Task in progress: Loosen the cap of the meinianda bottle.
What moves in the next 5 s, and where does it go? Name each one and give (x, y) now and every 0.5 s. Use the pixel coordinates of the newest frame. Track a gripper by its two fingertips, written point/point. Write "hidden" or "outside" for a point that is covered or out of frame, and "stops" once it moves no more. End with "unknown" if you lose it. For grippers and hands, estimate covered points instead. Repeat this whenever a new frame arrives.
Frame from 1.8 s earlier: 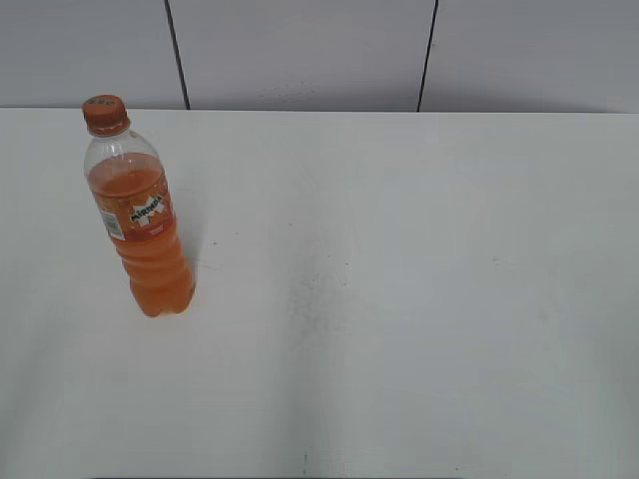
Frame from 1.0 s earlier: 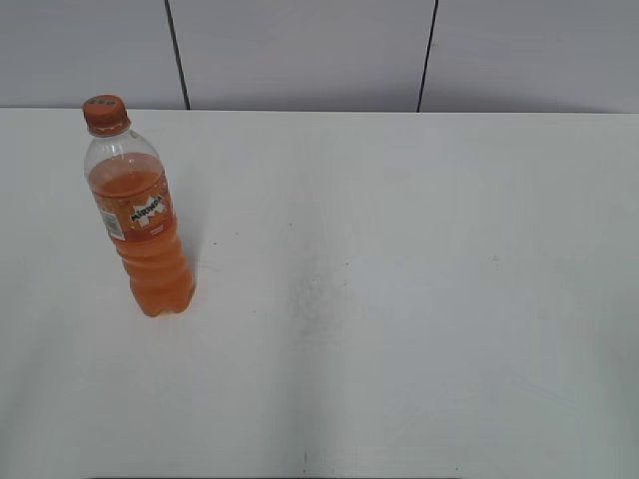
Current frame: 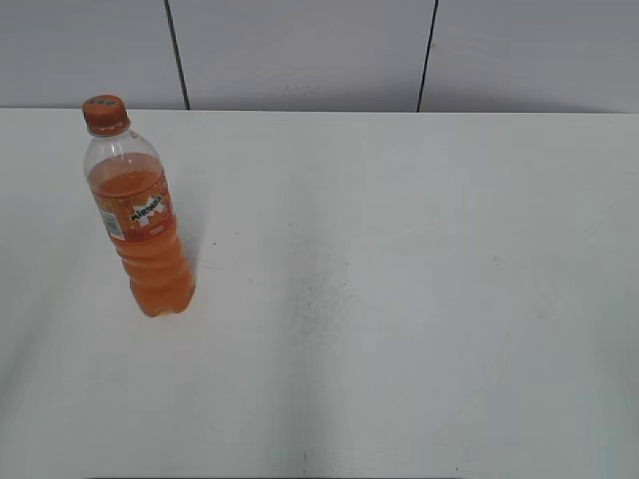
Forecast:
orange Mirinda soda bottle: (140, 214) (140, 214) (140, 214) (140, 214) (140, 214) (140, 214) (140, 214) (151, 211) (215, 204) (297, 203) (327, 209)
robot's left gripper: outside outside outside/(53, 193) (66, 199)/(104, 231) (91, 224)/(107, 268) (134, 234)/(136, 274) (165, 235)/(165, 272) (169, 236)/(169, 262) (236, 231)/(239, 256) (353, 224)/(361, 254) (362, 242)/(372, 271)

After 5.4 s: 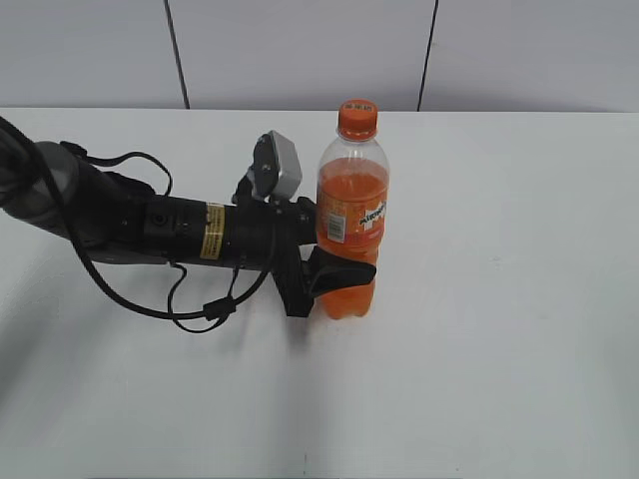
robot's right gripper: outside outside outside outside outside outside (637, 72)/outside (612, 55)/outside (501, 52)/(553, 67) (407, 69)/(463, 87) (363, 82)/(422, 103)

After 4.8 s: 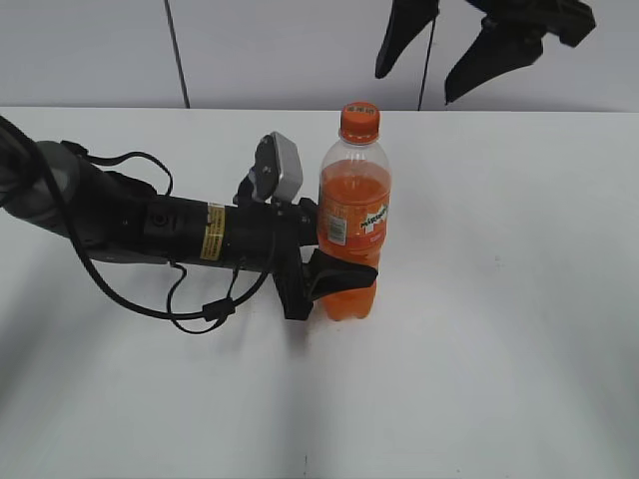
robot's right gripper: (380, 76)/(438, 96) (330, 92)/(389, 109) (315, 111)/(373, 123) (321, 118)/(378, 127) (323, 120)/(377, 127) (337, 125)/(372, 128) (337, 129)/(368, 125) (335, 137)/(356, 122) (331, 143)/(342, 121) (335, 145)/(335, 120) (339, 147)/(328, 120)

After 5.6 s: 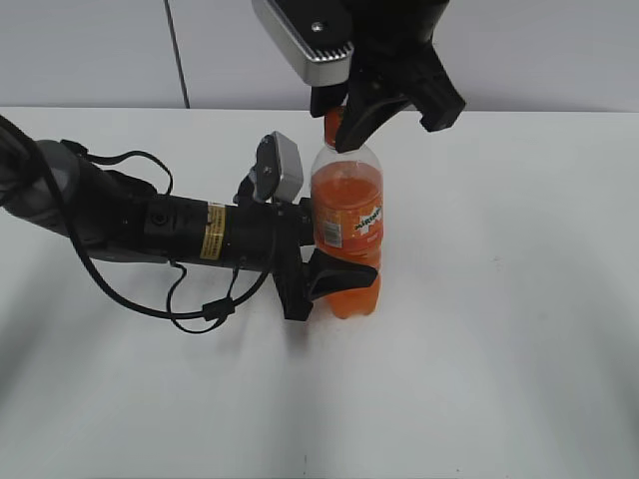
robot's right gripper: (344, 145)/(324, 120) (345, 145)/(326, 119) (345, 145)/(327, 116) (340, 149)/(325, 111) (322, 110)/(350, 87) (319, 70)/(371, 77) (327, 90)/(378, 95) (339, 129)/(388, 129) (332, 125)/(381, 127) (328, 131)/(377, 134) (335, 139)/(370, 140)

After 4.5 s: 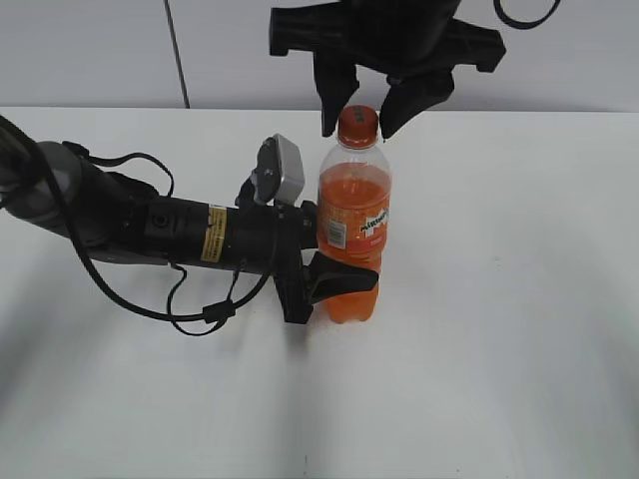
robot's left gripper: (369, 251)/(376, 280) (368, 251)/(376, 280) (368, 251)/(376, 280) (368, 252)/(376, 281) (369, 255)/(375, 285) (369, 260)/(375, 290) (370, 262)/(374, 293) stops
robot's right gripper: (329, 132)/(377, 134) (335, 139)/(370, 140) (335, 139)/(370, 140) (338, 145)/(366, 133) (333, 155)/(348, 134) (333, 159)/(337, 133) (338, 164)/(330, 136) (340, 165)/(326, 137) (341, 165)/(328, 136) (339, 167)/(322, 124) (308, 161)/(296, 113)

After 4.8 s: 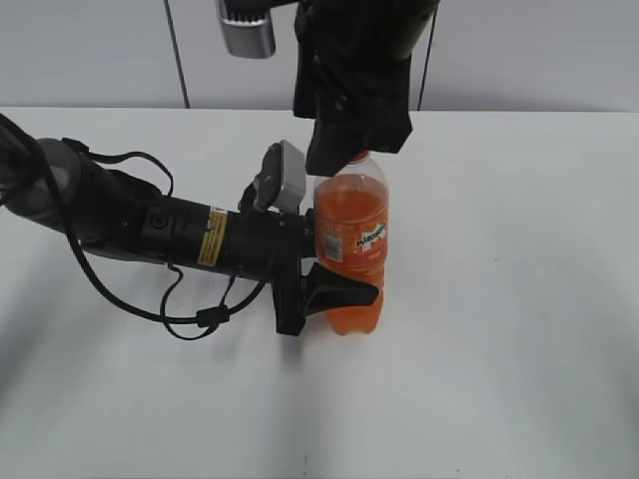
robot's right gripper: (321, 168)/(308, 121) (306, 137)/(304, 88) (304, 102)/(347, 79) (308, 87)/(366, 85) (318, 94)/(379, 99) (337, 120)/(397, 125) (337, 135)/(396, 138) (336, 140)/(385, 143) (330, 149)/(378, 153) (340, 151)/(375, 151) (345, 162)/(364, 143)

